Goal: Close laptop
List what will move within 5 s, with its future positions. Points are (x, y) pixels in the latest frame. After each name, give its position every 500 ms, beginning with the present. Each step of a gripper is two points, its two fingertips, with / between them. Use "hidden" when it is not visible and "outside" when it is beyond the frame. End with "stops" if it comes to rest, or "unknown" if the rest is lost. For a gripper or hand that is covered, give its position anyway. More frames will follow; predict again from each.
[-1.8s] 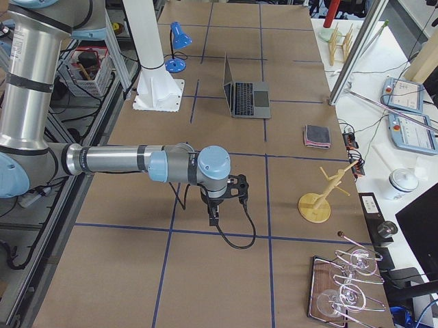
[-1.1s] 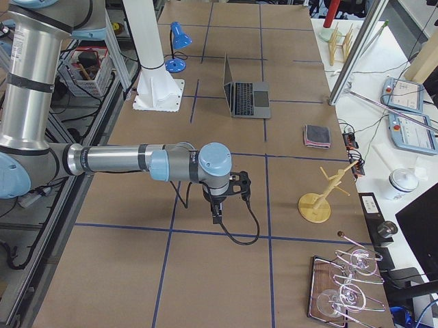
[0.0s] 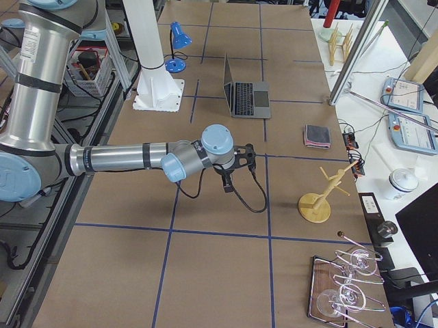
robot's left gripper: (251, 1)/(248, 6) (246, 15)/(244, 19) (239, 29)/(237, 31) (229, 43)/(227, 45) (220, 55)/(218, 56) (216, 65)/(215, 66) (212, 70)/(212, 70) (214, 69)/(214, 69) (220, 67)/(220, 67) (225, 66)/(225, 66) (227, 65)/(227, 65)
robot's right gripper: (227, 165)/(229, 186) (225, 144)/(227, 164) (218, 120)/(219, 139) (211, 105)/(211, 122) (209, 92)/(209, 108) (210, 85)/(209, 95) (211, 89)/(211, 89) (217, 90)/(217, 90) (223, 88)/(223, 88) (225, 88)/(225, 88) (229, 89)/(229, 89)

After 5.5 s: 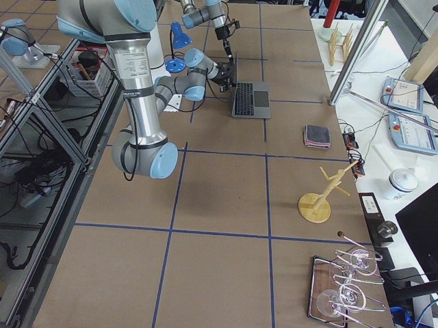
robot's left gripper: (231, 65)/(231, 65) (236, 67)/(236, 68) (240, 69)/(240, 69) (244, 73)/(244, 73) (248, 77)/(248, 77) (250, 84)/(250, 84) (251, 83)/(251, 84) (248, 76)/(250, 82) (243, 62)/(244, 71) (242, 45)/(240, 54) (245, 18)/(242, 24)
robot's right gripper: (234, 86)/(234, 86) (239, 89)/(239, 89) (246, 93)/(246, 93) (249, 99)/(249, 99) (251, 105)/(251, 105) (252, 111)/(252, 111) (252, 107)/(250, 113) (250, 102)/(246, 115) (246, 101)/(244, 113) (243, 112)/(243, 125) (241, 137)/(245, 152)

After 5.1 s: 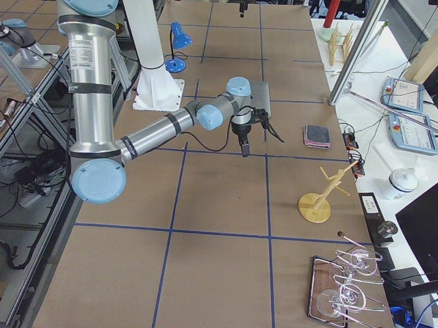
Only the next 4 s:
robot's left gripper: (245, 15)/(242, 22) outside/(237, 4) outside/(232, 1) stops
robot's right gripper: (241, 141)/(245, 156) (227, 177)/(234, 196) (215, 203)/(220, 225) stops

